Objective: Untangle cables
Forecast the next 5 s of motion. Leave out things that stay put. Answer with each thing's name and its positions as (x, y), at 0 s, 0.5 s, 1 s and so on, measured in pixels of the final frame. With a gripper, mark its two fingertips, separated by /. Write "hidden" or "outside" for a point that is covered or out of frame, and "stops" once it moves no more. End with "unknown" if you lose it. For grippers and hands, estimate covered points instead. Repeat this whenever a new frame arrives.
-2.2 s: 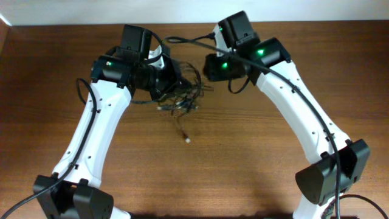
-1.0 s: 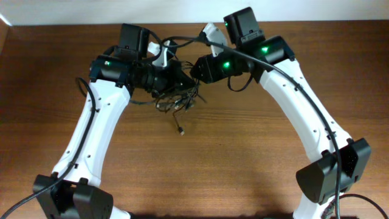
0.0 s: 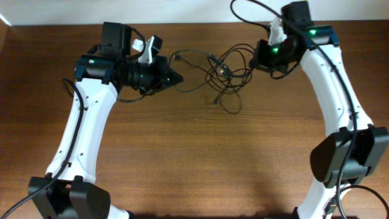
thin black cable: (226, 76) (188, 87) (193, 96) (177, 108) (176, 108) (208, 100) (258, 89) (231, 91) (224, 109) (234, 127) (234, 127)
black USB cable: (229, 74) (184, 89) (190, 97) (173, 108) (173, 108) (208, 100) (261, 89) (234, 90) (226, 108) (235, 127) (235, 127)
thick black cable: (204, 71) (145, 82) (137, 89) (157, 90) (153, 90) (146, 91) (137, 91) (166, 112) (183, 126) stops
robot's left gripper: (181, 78)/(181, 78) (96, 97)/(96, 97) (81, 98)/(81, 98) (146, 87)/(146, 87) (134, 85)/(134, 85) (118, 84)/(118, 84) (87, 90)/(90, 88) (86, 86)/(91, 84) (92, 85)/(97, 82) (146, 82)/(158, 80) (242, 113)/(262, 118)
robot's right gripper: (251, 64)/(251, 64) (292, 72)/(292, 72) (322, 87)/(322, 87) (241, 78)/(264, 81) (183, 95)/(198, 97) (212, 86)/(212, 86) (345, 72)/(345, 73) (293, 76)/(293, 76) (225, 60)/(225, 60) (249, 50)/(275, 58) (304, 57)/(331, 71)

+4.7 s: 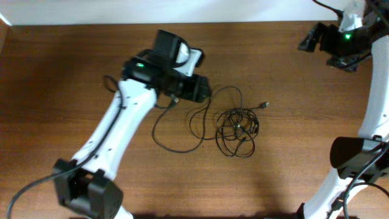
thin black cable: (234, 127) (234, 127) (196, 112) (180, 105) (164, 94) (145, 90) (142, 91) (147, 88) (154, 85) (157, 96) (158, 103)
black USB cable: (235, 127) (235, 127) (197, 117) (181, 112) (168, 111) (153, 112) (152, 114) (193, 97) (245, 74) (289, 83) (242, 95)
thick black cable: (182, 127) (182, 127) (178, 127) (176, 124) (176, 122) (173, 119) (173, 119) (185, 119) (201, 120) (211, 124) (204, 129)
robot's left gripper: (189, 86)/(208, 90) (249, 124)/(256, 126) (198, 76)/(198, 76) (165, 63)/(165, 63) (153, 57)/(153, 57) (120, 52)/(120, 52) (120, 53)/(120, 53) (98, 67)/(98, 67) (54, 83)/(54, 83) (4, 106)/(4, 106) (74, 76)/(74, 76)
robot's right gripper: (299, 48)/(325, 62) (303, 59)/(330, 73) (241, 59)/(267, 63) (191, 72)/(215, 72) (191, 77)/(192, 77) (163, 68)/(179, 75) (139, 88)/(148, 93) (182, 73)/(182, 73) (319, 39)/(319, 39) outside (287, 66)/(288, 66)

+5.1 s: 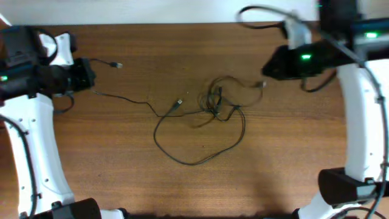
thin black cable: (158, 103) (179, 111) (166, 123) (163, 126) (195, 101) (204, 102) (199, 100) (177, 90) (160, 86) (157, 88) (154, 90)
black USB cable: (228, 97) (224, 105) (224, 106) (224, 109) (206, 65) (222, 74) (223, 75) (215, 79) (175, 94) (195, 101) (215, 109)
thick black cable: (202, 130) (201, 131) (201, 131) (202, 131) (200, 113) (205, 113) (203, 115) (189, 125) (164, 127) (172, 128) (179, 128)
robot's left gripper: (94, 75)/(95, 75) (109, 83)/(126, 79) (110, 81)/(125, 77) (109, 79)/(125, 75) (155, 61)/(165, 61) (184, 72)/(190, 80) (203, 94)/(203, 95) (137, 58)/(137, 58) (153, 58)/(153, 58) (170, 54)/(170, 54) (167, 52)/(167, 52)
robot's right gripper: (262, 72)/(266, 72) (227, 85)/(243, 86) (210, 98)/(223, 99) (210, 102)/(211, 102) (222, 57)/(222, 57) (221, 61)/(221, 61) (221, 63)/(222, 63) (281, 75)/(281, 75) (224, 73)/(241, 71) (193, 67)/(207, 70) (190, 71)/(192, 71)

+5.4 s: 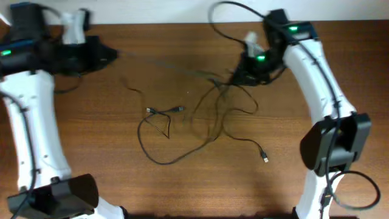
thin black cable: (152, 91) (110, 107) (67, 123) (35, 137) (42, 140) (46, 143) (47, 152) (43, 161) (41, 165) stops
black USB cable: (231, 114) (233, 113) (235, 113) (237, 112) stops
thick black cable: (185, 129) (188, 128) (190, 127) (191, 127) stops
robot's left gripper: (121, 54)/(121, 54) (63, 44)/(63, 44) outside outside outside (22, 163)/(16, 135) outside (23, 70)/(51, 50) (177, 78)/(204, 85) (201, 121)/(222, 120) (208, 121)/(208, 121)
robot's right gripper: (230, 81)/(232, 82) (269, 89)/(274, 90) (270, 90)/(275, 91) (270, 92)/(275, 93) (267, 92)/(273, 93) (262, 93)/(268, 94) (256, 94)/(262, 94) (248, 73)/(264, 74) (329, 66)/(352, 76) (329, 71)/(353, 80) (329, 71)/(354, 80)

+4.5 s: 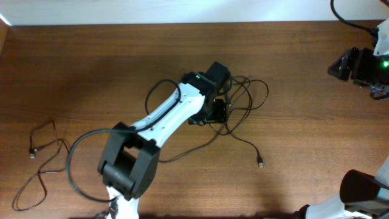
black USB cable: (237, 112) (240, 113) (206, 88) (171, 79) (158, 78) (155, 78) (210, 37) (134, 37) (83, 49) (71, 77) (60, 105)
thick black cable: (191, 127) (193, 127) (173, 117) (162, 114) (160, 116) (159, 116) (230, 103) (263, 108) (278, 111) (267, 111) (255, 111)
robot's left gripper: (201, 121)/(222, 120) (208, 121)/(208, 121) (191, 18)/(191, 18) outside outside outside outside outside outside (6, 55)/(20, 45) (28, 80)/(53, 60)
robot's right gripper: (329, 71)/(353, 80) (329, 71)/(354, 80) (314, 69)/(338, 77) (222, 64)/(242, 63) (189, 77)/(205, 79) (169, 96)/(173, 93) (278, 60)/(278, 60) (331, 74)/(331, 74) (335, 83)/(335, 83) (301, 79)/(301, 79) (296, 79)/(296, 79)

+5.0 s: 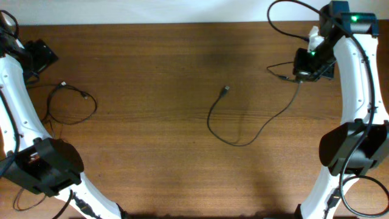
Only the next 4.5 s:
thick black cable: (255, 111) (239, 112) (222, 112) (219, 112) (219, 112) (217, 112) (200, 78) (158, 61) (105, 69) (63, 75)
robot's left gripper: (28, 80)/(53, 60) (65, 44)/(94, 32) (165, 64)/(189, 67) (200, 89)/(216, 103) (207, 106)/(213, 110) (195, 96)/(206, 105) (200, 98)/(200, 98) (74, 16)/(74, 16) (43, 45)/(70, 28) outside/(39, 28)
robot's right gripper: (296, 79)/(296, 79) (206, 70)/(235, 70) (296, 60)/(327, 71) (295, 75)/(326, 85) (291, 81)/(321, 91) (291, 80)/(321, 90) (291, 81)/(321, 90) (291, 83)/(320, 92) (288, 83)/(317, 92) (283, 75)/(319, 74)

